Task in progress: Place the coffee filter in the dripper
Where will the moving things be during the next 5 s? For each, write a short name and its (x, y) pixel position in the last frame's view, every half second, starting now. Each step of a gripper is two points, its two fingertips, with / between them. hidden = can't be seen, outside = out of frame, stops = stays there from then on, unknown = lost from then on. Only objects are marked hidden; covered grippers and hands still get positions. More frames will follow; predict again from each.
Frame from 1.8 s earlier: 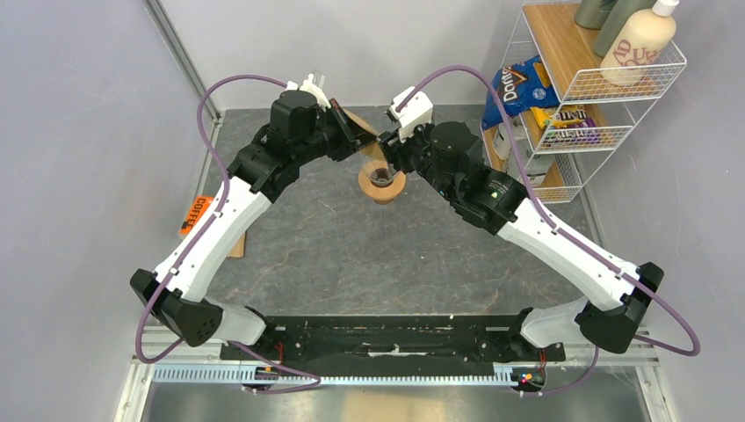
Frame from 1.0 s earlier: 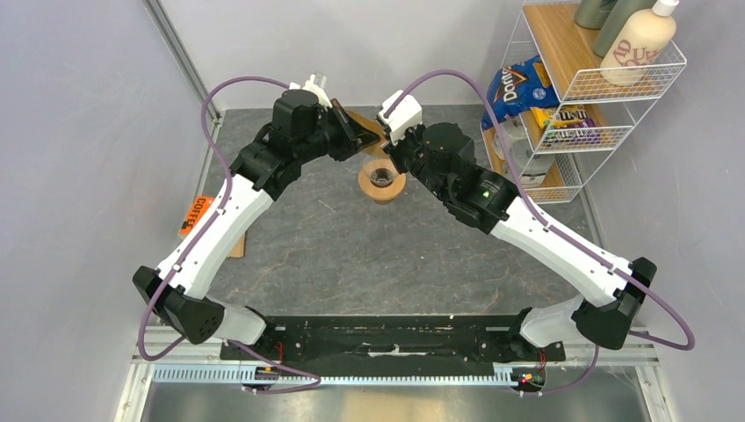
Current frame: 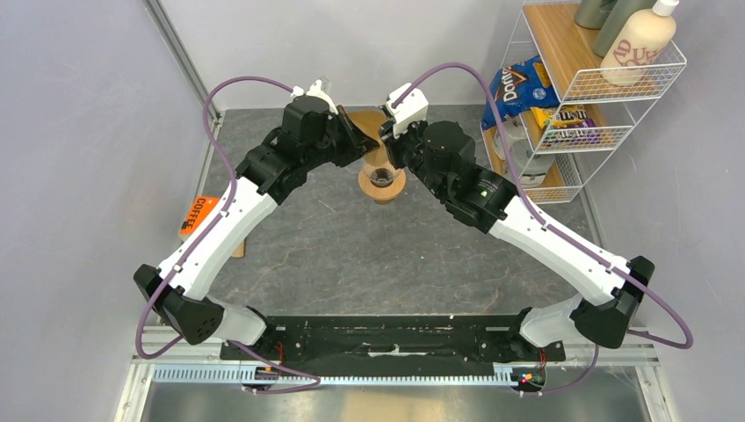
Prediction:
robot's left gripper: (377, 143)/(377, 143) (376, 129)/(376, 129) (375, 136)/(382, 131) (333, 133)/(360, 133) (349, 140)/(363, 143) (363, 142)/(368, 143) (359, 130)/(359, 130) (365, 116)/(365, 116) (360, 115)/(360, 115) (360, 115)/(364, 116) (365, 119)/(369, 121)
robot's right gripper: (382, 130)/(390, 125) (379, 135)/(401, 123) (390, 122)/(390, 122) (399, 129)/(399, 129) (395, 138)/(395, 138) (393, 135)/(393, 135) (378, 129)/(409, 116) (376, 127)/(398, 122) (384, 126)/(384, 126) stops

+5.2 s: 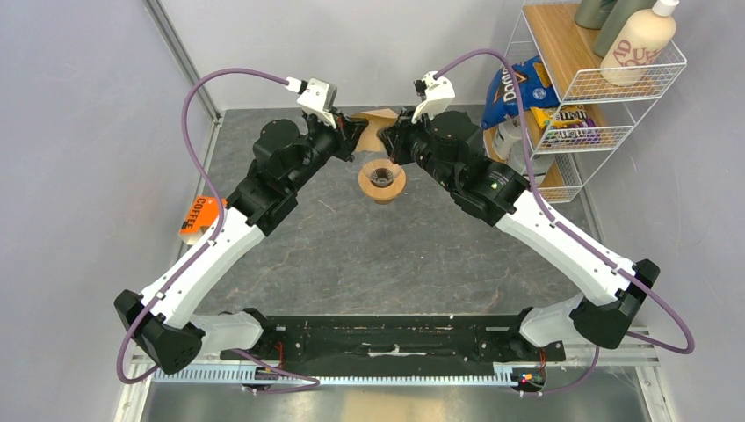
robot's left gripper: (366, 120)/(366, 120) (365, 119)/(365, 119) (367, 120)/(367, 120) (366, 118)/(369, 118) (365, 114)/(365, 114) (348, 116)/(375, 117) (349, 116)/(367, 108) (361, 117)/(370, 112) (366, 114)/(366, 114) (375, 119)/(375, 119) (381, 128)/(381, 128)
robot's right gripper: (382, 130)/(383, 130) (375, 111)/(393, 110) (382, 118)/(382, 118) (384, 122)/(384, 122) (385, 125)/(385, 125) (389, 117)/(389, 117) (387, 110)/(387, 110) (385, 110)/(385, 110) (383, 114)/(402, 111) (389, 121)/(409, 114) (397, 123)/(402, 120)

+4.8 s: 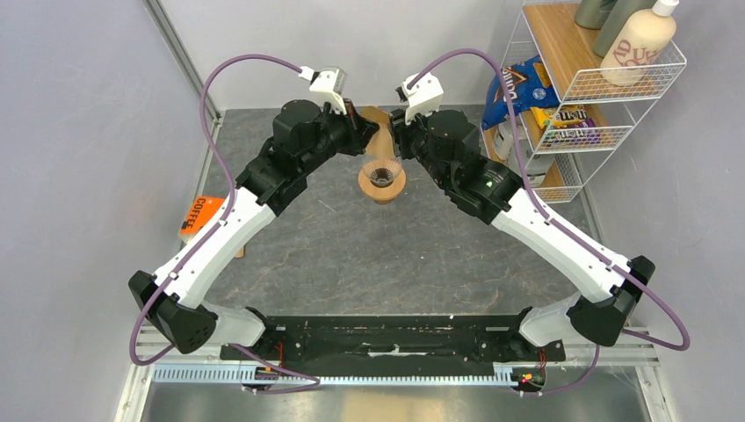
brown paper coffee filter: (380, 132) (384, 138) (390, 137) (386, 127) (383, 123) (382, 119) (380, 114) (378, 120) stops
robot's left gripper: (378, 125)/(378, 125) (386, 134)/(386, 134) (383, 134)/(390, 138) (358, 126)/(383, 125) (363, 117)/(384, 111) (363, 114)/(386, 105) (363, 114)/(388, 104) (363, 114)/(385, 105) (362, 115)/(380, 107) (365, 115)/(380, 110) (372, 118)/(382, 115)
robot's right gripper: (391, 123)/(406, 117) (396, 124)/(401, 122) (401, 126)/(401, 126) (403, 114)/(403, 114) (397, 107)/(397, 107) stops

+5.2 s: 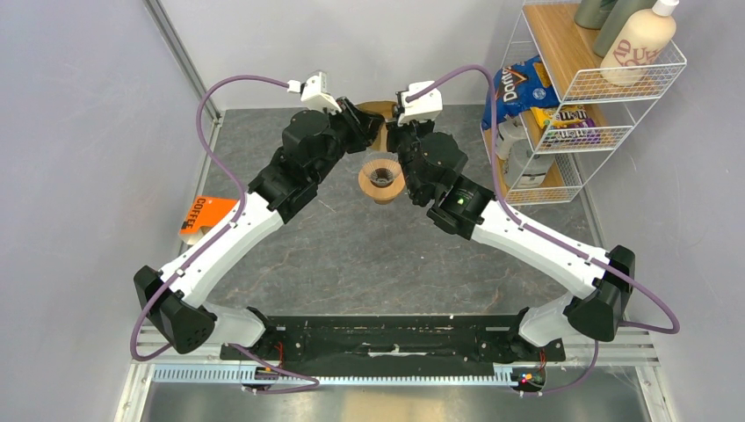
brown paper coffee filter: (376, 125) (376, 120) (376, 122) (383, 136) (383, 142) (383, 135) (385, 123) (385, 123) (384, 135) (382, 138) (378, 139)
robot's left gripper: (376, 118)/(381, 116) (373, 120)/(379, 118) (378, 121)/(378, 121) (379, 132)/(379, 132) (377, 136)/(377, 136) (374, 119)/(374, 119) (375, 114)/(375, 114) (351, 126)/(378, 128) (353, 120)/(380, 130) (368, 132)/(376, 135) (373, 139)/(373, 139)
robot's right gripper: (396, 104)/(396, 104) (398, 104)/(398, 104) (399, 106)/(399, 106) (401, 118)/(425, 111) (397, 141)/(418, 130) (385, 128)/(410, 123) (397, 110)/(399, 110) (401, 116)/(401, 116) (397, 131)/(397, 131) (396, 131)/(396, 131) (388, 131)/(404, 124)

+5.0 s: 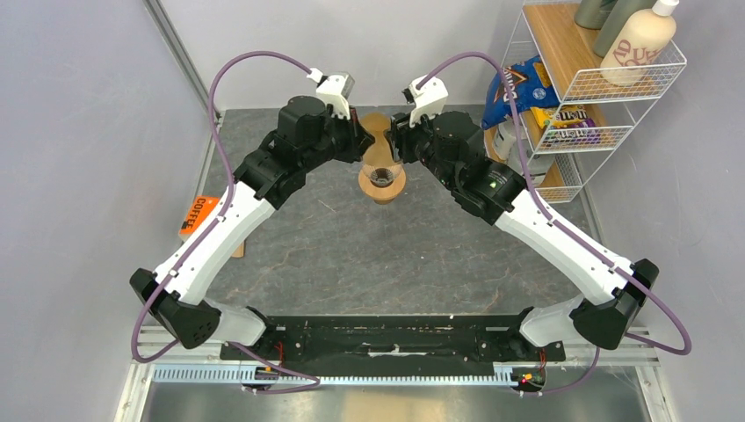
brown paper coffee filter: (377, 139) (376, 126) (381, 122) (383, 128) (380, 132) (378, 131) (377, 131) (376, 131) (377, 133) (381, 136) (383, 136)
robot's left gripper: (374, 138)/(374, 138) (374, 125)/(374, 125) (377, 125)/(377, 125) (350, 128)/(371, 128) (359, 128)/(375, 128) (370, 128)/(370, 128) (371, 126)/(371, 126) (375, 128)/(375, 128) (379, 130)/(379, 130) (366, 138)/(377, 139) (338, 133)/(355, 132)
robot's right gripper: (387, 130)/(404, 123) (389, 125)/(409, 120) (398, 118)/(399, 117) (400, 117)/(400, 117) (394, 122)/(394, 122) (389, 123)/(392, 123) (389, 126)/(397, 124) (388, 125)/(388, 125) (383, 126)/(383, 126) (400, 132)/(400, 132) (396, 135)/(396, 135)

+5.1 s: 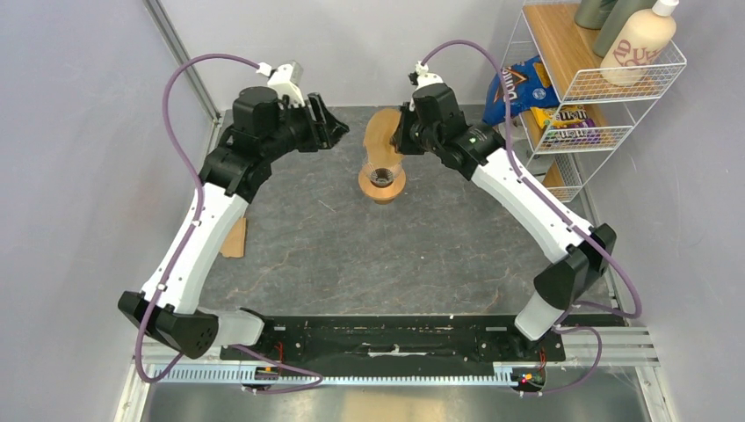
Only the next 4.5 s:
brown paper coffee filter: (383, 136) (379, 150) (376, 160) (379, 162) stops
robot's left gripper: (331, 129)/(348, 128) (330, 129)/(347, 128) (330, 129)/(348, 128) (338, 149)/(356, 151) (376, 145)/(377, 146) (383, 165)/(383, 166) (386, 177)/(386, 178) (384, 176)/(386, 178) (384, 170)/(386, 172) (382, 147)/(385, 149)
robot's right gripper: (393, 140)/(393, 140) (386, 160)/(386, 160) (380, 165)/(391, 167) (386, 155)/(408, 152) (422, 141)/(452, 137) (432, 145)/(462, 141) (433, 144)/(463, 141) (430, 146)/(459, 144) (426, 148)/(454, 147) (424, 148)/(451, 147)

